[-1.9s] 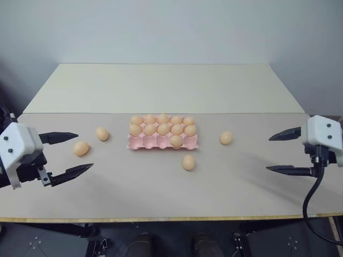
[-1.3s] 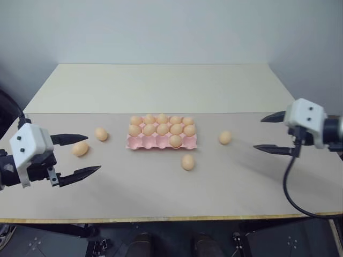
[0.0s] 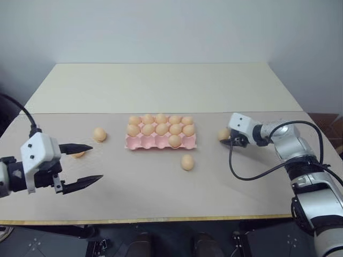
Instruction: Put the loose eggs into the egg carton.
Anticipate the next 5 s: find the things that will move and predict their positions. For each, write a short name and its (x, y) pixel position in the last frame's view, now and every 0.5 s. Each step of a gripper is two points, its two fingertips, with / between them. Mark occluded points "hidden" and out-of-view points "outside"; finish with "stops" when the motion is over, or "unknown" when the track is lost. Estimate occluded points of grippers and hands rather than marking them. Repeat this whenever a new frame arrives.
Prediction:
beige egg: (225, 135) (213, 135) (201, 138) (191, 140) (191, 140) (191, 140) (191, 140) (191, 140) (190, 140) hidden hidden
beige egg: (187, 162) (188, 162) (188, 162) (189, 162) (189, 162) (189, 162) (189, 162) (189, 162) (185, 160) (171, 145) (166, 143)
left gripper: (93, 148)/(103, 175) (87, 152)/(98, 179) (84, 155)/(95, 182) (82, 157)/(93, 183) (86, 147)/(98, 176) (89, 149)/(100, 177) (92, 150)/(102, 179) (93, 152)/(103, 180) (93, 153)/(102, 181) (90, 158)/(100, 186) (89, 161)/(98, 188)
right gripper: (224, 129)/(220, 141) (213, 126)/(209, 142) (200, 124)/(197, 144) (193, 125)/(191, 149) (245, 136)/(244, 165) (222, 143)/(221, 169) (199, 149)/(197, 173) (187, 152)/(185, 173) (183, 151)/(180, 168) (170, 135)/(167, 153) (169, 129)/(166, 151)

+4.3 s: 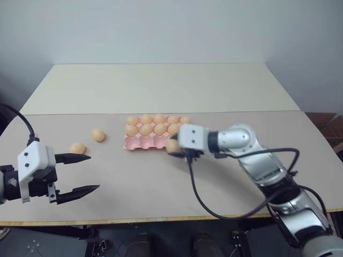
beige egg: (173, 146) (168, 143) (162, 141) (162, 140) (162, 140) stops
beige egg: (77, 150) (77, 149) (77, 149) (79, 148) (81, 147) (80, 148) (80, 148) (94, 144) (122, 136) (145, 131) (151, 135)
left gripper: (91, 157)/(100, 185) (89, 160)/(98, 187) (88, 162)/(97, 190) (82, 158)/(93, 186) (68, 141)/(87, 163) (72, 141)/(91, 155) (75, 141)/(90, 150) (91, 140)/(102, 148) (120, 132)/(129, 141) (144, 124)/(151, 136) (147, 121)/(153, 136)
right gripper: (170, 138)/(168, 154) (169, 131)/(167, 152) (168, 125)/(166, 150) (195, 131)/(193, 158) (222, 140)/(221, 168) (220, 139)/(217, 167) (219, 138)/(215, 166) (220, 136)/(215, 164) (214, 136)/(207, 165) (210, 136)/(201, 166) (212, 136)/(202, 166)

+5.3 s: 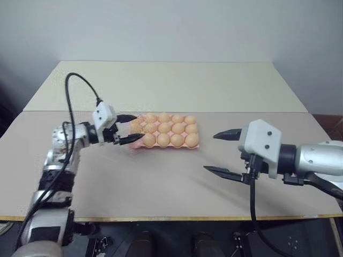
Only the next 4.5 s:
beige egg: hidden (103, 132) (103, 132) (103, 132) (101, 133) (99, 126) (125, 127) (133, 130) (134, 135) (135, 140)
left gripper: (137, 117)/(145, 134) (100, 128)/(112, 145) (84, 126)/(99, 141) (86, 123)/(107, 129) (96, 127)/(114, 132) (93, 124)/(108, 125) (127, 121)/(136, 129) (120, 122)/(130, 135) (95, 127)/(106, 145) (70, 131)/(83, 153)
right gripper: (213, 137)/(203, 167) (207, 137)/(200, 168) (206, 137)/(200, 167) (207, 138)/(200, 168) (208, 136)/(202, 166) (210, 136)/(202, 165) (209, 134)/(201, 164) (217, 135)/(209, 165) (231, 135)/(224, 165) (250, 135)/(244, 165)

